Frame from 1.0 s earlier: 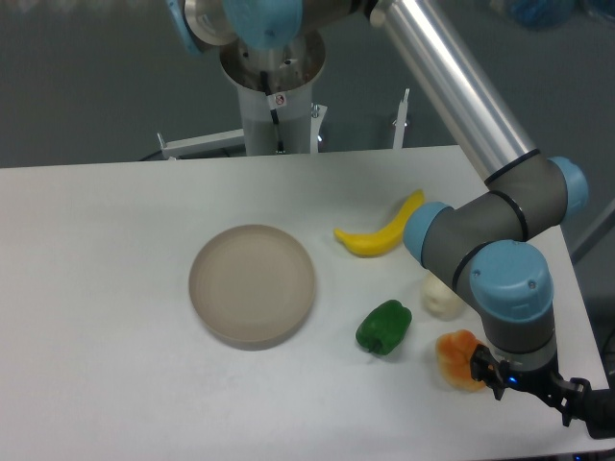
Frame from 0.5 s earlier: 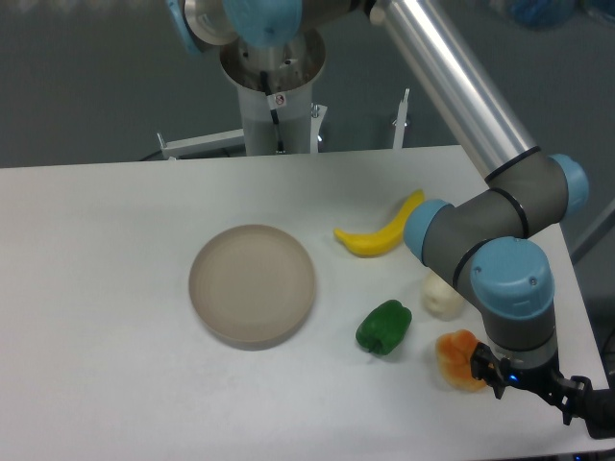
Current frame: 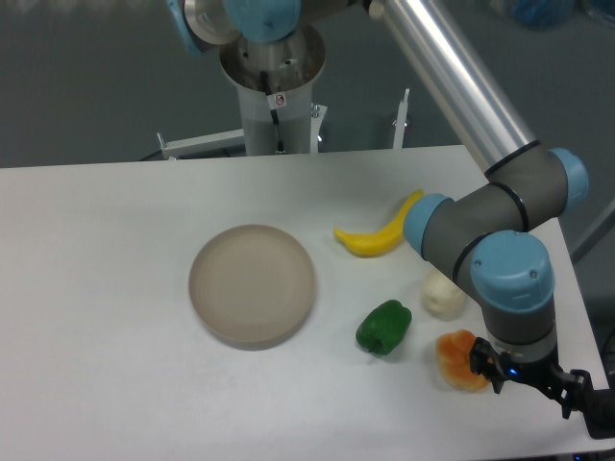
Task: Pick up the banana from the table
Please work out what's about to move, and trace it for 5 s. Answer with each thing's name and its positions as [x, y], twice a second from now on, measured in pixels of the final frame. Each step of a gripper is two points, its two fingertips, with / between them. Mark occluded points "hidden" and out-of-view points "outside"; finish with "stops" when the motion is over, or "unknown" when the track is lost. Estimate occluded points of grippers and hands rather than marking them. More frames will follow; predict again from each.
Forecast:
yellow banana: [385, 231] [385, 231] [385, 231] [385, 231] [385, 231] [385, 231] [385, 232] [385, 232] [386, 237] [416, 241] [461, 257]
gripper: [568, 410]/[505, 388] [552, 376]/[491, 354] [522, 289]/[466, 267] [479, 228]/[434, 202] [433, 225]/[394, 198] [421, 227]/[382, 203] [420, 230]/[381, 207] [410, 232]/[385, 218] [408, 232]/[394, 224] [438, 239]/[424, 230] [494, 253]/[477, 244]

